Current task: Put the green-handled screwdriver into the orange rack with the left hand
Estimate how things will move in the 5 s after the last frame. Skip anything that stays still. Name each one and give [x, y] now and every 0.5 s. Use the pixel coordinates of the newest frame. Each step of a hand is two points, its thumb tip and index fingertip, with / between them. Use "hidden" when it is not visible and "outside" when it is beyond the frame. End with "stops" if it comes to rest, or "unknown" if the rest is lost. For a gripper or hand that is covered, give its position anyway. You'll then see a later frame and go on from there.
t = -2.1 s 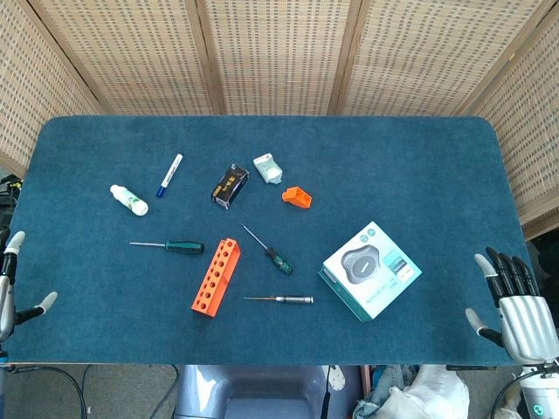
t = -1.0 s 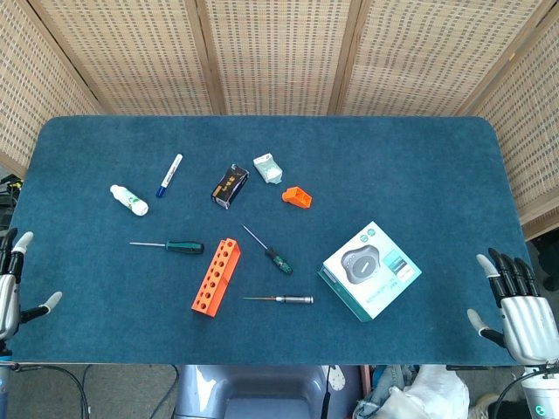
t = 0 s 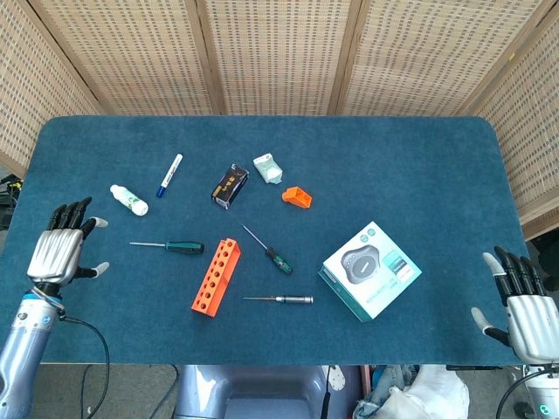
green-handled screwdriver: [172, 247] [172, 247] [172, 247] [172, 247] [172, 247] [172, 247] [172, 247] [172, 247] [176, 242] [181, 228] [182, 219]
left robot hand: [108, 264]/[107, 224] [133, 256]/[134, 224] [150, 254]/[152, 227] [163, 255]/[166, 230] [177, 255]/[179, 236] [180, 254]/[182, 236] [186, 253]/[189, 236] [187, 255]/[189, 241] [190, 249]/[191, 236] [195, 234]/[191, 220] [189, 227]/[181, 210]

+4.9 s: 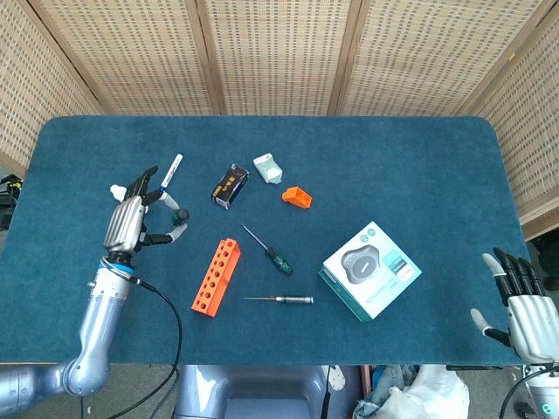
green-handled screwdriver: [178, 218] [197, 223] [221, 232] [220, 234] [220, 235] [220, 237] [218, 244] [215, 251] [216, 255] stops
left robot hand: [185, 226]/[178, 209] [204, 231]/[194, 214] [226, 239]/[218, 221] [224, 242]/[216, 223] [225, 243]/[216, 225] [224, 245]/[216, 226] [221, 251]/[213, 233] [217, 258]/[210, 241] [218, 262]/[211, 245] stops

